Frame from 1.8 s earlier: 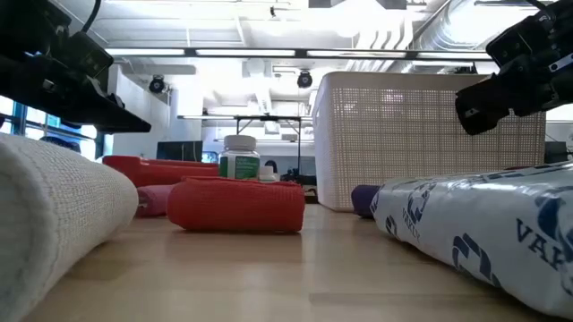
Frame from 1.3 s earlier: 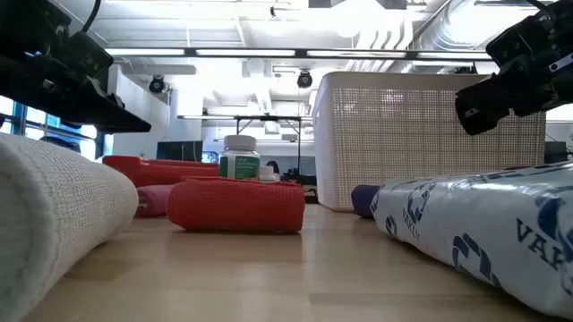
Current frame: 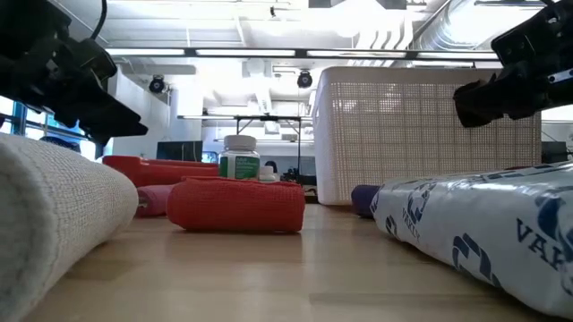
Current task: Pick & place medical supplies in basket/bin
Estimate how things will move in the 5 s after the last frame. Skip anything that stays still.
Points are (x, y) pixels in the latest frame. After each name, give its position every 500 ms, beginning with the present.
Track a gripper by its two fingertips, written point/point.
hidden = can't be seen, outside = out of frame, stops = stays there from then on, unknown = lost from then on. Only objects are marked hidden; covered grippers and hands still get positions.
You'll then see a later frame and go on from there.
pill bottle with green label: (240, 169) (240, 169) (240, 169) (240, 169) (240, 169) (239, 169) (238, 169) (236, 167) (245, 139) (275, 67) (303, 67)
robot's left gripper: (147, 130)/(140, 119) (150, 132)/(146, 119) (164, 69)/(157, 52) (217, 88)/(216, 81) (238, 119)/(246, 118) (233, 150)/(244, 149) (241, 154)/(253, 155) (243, 154)/(251, 154) (257, 127)/(264, 123) (283, 27)/(291, 21) outside
robot's right gripper: (454, 104)/(454, 104) (453, 99)/(453, 99) (450, 71)/(450, 71) (479, 20)/(479, 20) outside outside/(520, 12) outside/(499, 21) outside/(499, 20) outside/(489, 28) outside/(475, 28) outside/(437, 4)

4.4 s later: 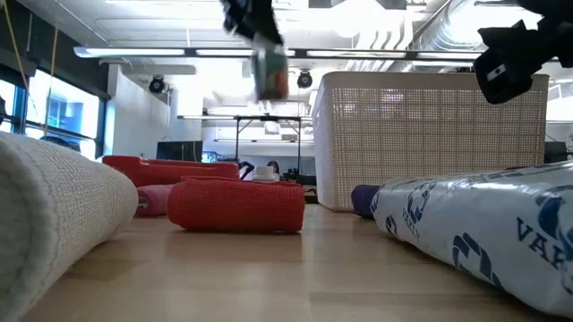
pill bottle with green label: (269, 67) (298, 67) (326, 66) (354, 66) hidden hidden hidden hidden hidden (345, 63) (337, 66)
robot's left gripper: (275, 51)/(283, 46) outside (330, 42)/(341, 38) (348, 54)/(360, 50) (342, 93)/(352, 92) (340, 104)/(349, 103) (341, 122)/(350, 122) (343, 125)/(351, 126) (348, 88)/(352, 82) (347, 57)/(347, 46) (348, 56)/(348, 46)
robot's right gripper: outside/(481, 31) outside/(441, 20) outside outside outside outside outside (385, 38)/(389, 36) (378, 68)/(385, 63) (356, 55)/(359, 58) (338, 63)/(342, 69)

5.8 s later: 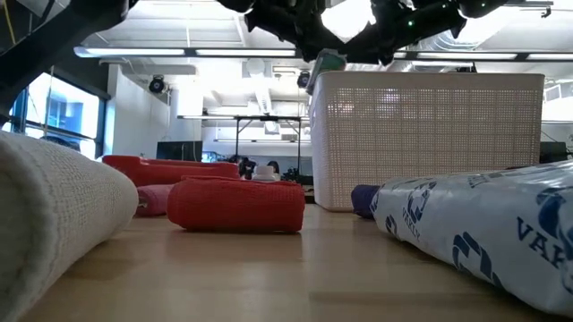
pill bottle with green label: (326, 72) (333, 59) (337, 49) (339, 46) (345, 57) hidden hidden hidden hidden hidden hidden
robot's left gripper: (343, 58)/(344, 49) (349, 38)/(348, 27) (352, 30)/(350, 17) (354, 29)/(352, 16) (342, 48)/(347, 34) (310, 20)/(308, 2) (291, 53)/(292, 40) (281, 62)/(283, 50) (286, 79)/(290, 68) (282, 89)/(287, 79) (281, 92)/(286, 83)
robot's right gripper: (337, 49)/(341, 58) (334, 41)/(341, 53) (333, 38)/(340, 50) (333, 29)/(337, 44) (336, 45)/(342, 52) (334, 93)/(340, 98) (322, 133)/(329, 139) (329, 151)/(335, 155) (325, 171)/(333, 174) (325, 174)/(335, 176) (326, 155)/(338, 157)

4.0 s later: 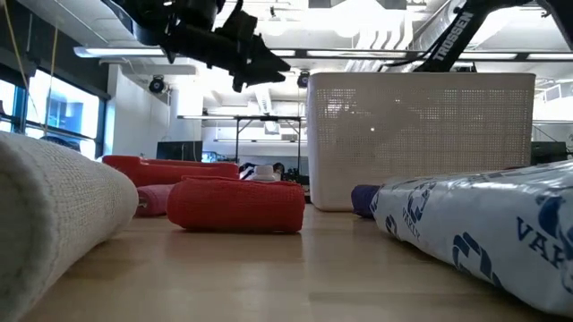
robot's left gripper: (286, 79)/(290, 68) (282, 89)/(287, 79) (281, 92)/(286, 83) (280, 94)/(285, 85) (253, 101)/(261, 96) (202, 131)/(213, 131) (178, 162)/(188, 166) (192, 138)/(198, 142) (174, 162)/(180, 168) (184, 155)/(190, 158) (177, 166)/(182, 172)
robot's right gripper: (325, 171)/(333, 174) (325, 174)/(335, 176) (326, 155)/(338, 157) (334, 142)/(346, 145) (344, 83)/(353, 90) outside/(354, 18) outside outside outside/(367, 5) outside/(370, 4) outside/(371, 5)

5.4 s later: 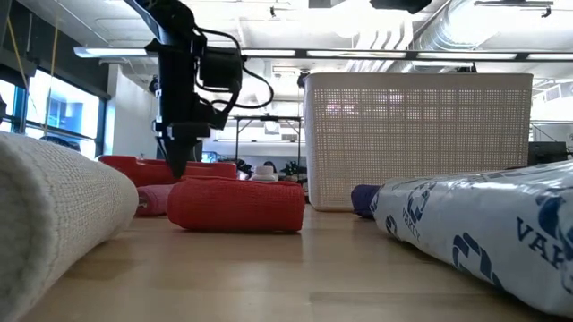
red plastic first aid case: (168, 181) (167, 177) (189, 117) (272, 29) (343, 35) (375, 54) (384, 88) (386, 101) hidden hidden hidden
robot's left gripper: (178, 177)/(181, 179) (175, 171)/(176, 173) (198, 111)/(200, 113) (272, 21)/(274, 21) (337, 29)/(339, 28) (370, 52)/(372, 51) (375, 69)/(377, 69) (385, 81)/(388, 81) (362, 66)/(364, 66) (319, 11)/(321, 10) (296, 20)/(297, 20)
robot's right gripper: outside/(371, 5) outside/(371, 9) outside outside outside outside outside outside outside (400, 2)/(408, 7) outside

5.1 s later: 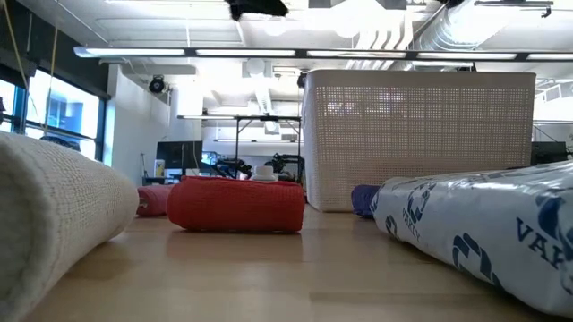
robot's left gripper: (287, 16)/(288, 14) outside outside outside outside outside outside outside outside outside (21, 91)/(20, 88)

